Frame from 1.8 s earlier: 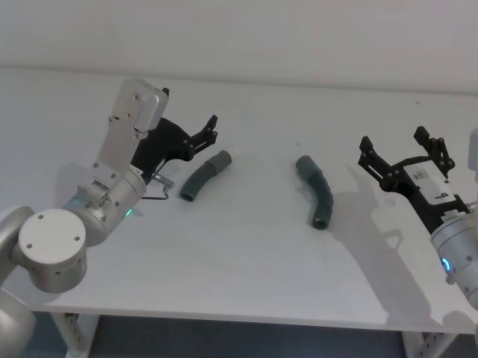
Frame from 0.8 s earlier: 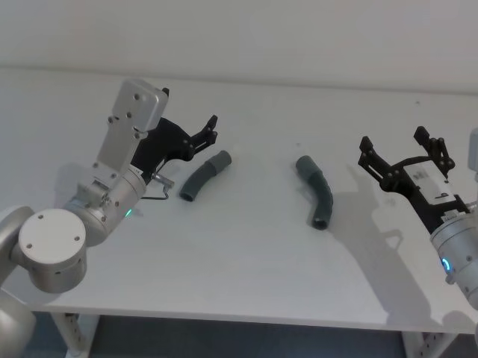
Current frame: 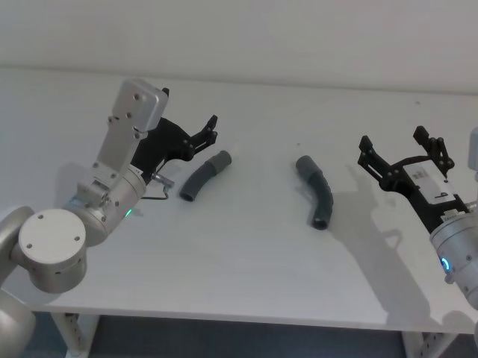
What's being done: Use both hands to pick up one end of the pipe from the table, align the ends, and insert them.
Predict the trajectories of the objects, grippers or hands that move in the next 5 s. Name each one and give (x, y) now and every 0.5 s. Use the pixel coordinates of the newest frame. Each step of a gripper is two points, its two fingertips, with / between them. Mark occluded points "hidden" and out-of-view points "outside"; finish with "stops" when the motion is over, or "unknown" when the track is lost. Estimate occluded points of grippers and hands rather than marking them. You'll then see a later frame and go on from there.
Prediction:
robot's left gripper: (168, 92)/(214, 120) (170, 93)/(216, 121) (185, 106)/(227, 136) (195, 126)/(233, 156) (190, 138)/(225, 165) (196, 141)/(230, 167) (204, 142)/(236, 170) (206, 146)/(237, 174) stops
robot's right gripper: (365, 139)/(417, 128) (364, 138)/(416, 127) (348, 146)/(399, 128) (327, 155)/(375, 134) (316, 161)/(360, 141) (311, 169)/(354, 150) (306, 179)/(348, 159) (302, 190)/(342, 170) (298, 196)/(338, 175) (298, 195)/(334, 177) (306, 191)/(325, 182)

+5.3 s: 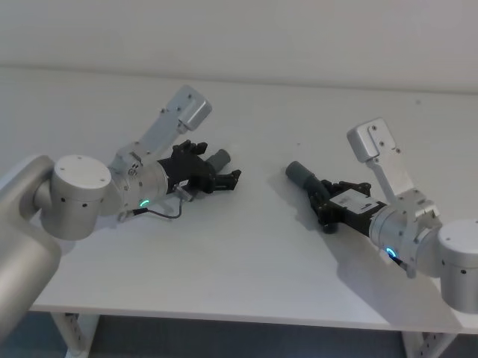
gray hose with white connector: (208, 169) (208, 169) (209, 169) (212, 167) (223, 154) (231, 141) (236, 130) (238, 121) (238, 117) stops
gray hose with wide socket: (317, 192) (317, 192) (317, 192) (317, 190) (329, 175) (351, 159) (376, 146) (389, 139) (373, 150) (351, 156) (336, 152)
robot's left gripper: (206, 147)/(238, 175) (212, 152)/(232, 170) (216, 156)/(227, 166) (218, 156)/(229, 166) (234, 141)/(244, 154) (248, 127)/(255, 144) (255, 117)/(258, 137) (259, 109)/(258, 130) stops
robot's right gripper: (311, 189)/(321, 184) (311, 189)/(321, 184) (311, 189)/(321, 184) (311, 189)/(321, 183) (320, 174)/(330, 167) (343, 158)/(354, 149) (367, 147)/(378, 136) (385, 139)/(396, 127) (370, 150)/(379, 138) (332, 169)/(339, 156) (323, 156)/(330, 142)

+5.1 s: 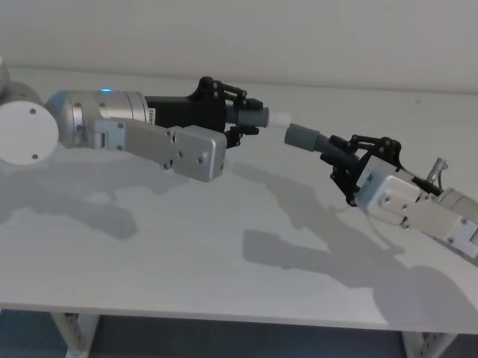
gray hose with wide socket: (332, 151) (339, 146) (352, 138) (354, 139) (343, 137) (344, 135) (345, 132) (343, 133) (338, 135) (335, 133) (334, 133)
robot's right gripper: (324, 154)/(331, 141) (331, 149)/(338, 135) (343, 141)/(350, 128) (345, 143)/(352, 128) (333, 142)/(341, 128) (329, 136)/(337, 122) (335, 134)/(343, 120) (335, 140)/(342, 126) (329, 141)/(336, 126) (326, 139)/(333, 124) (325, 139)/(332, 125)

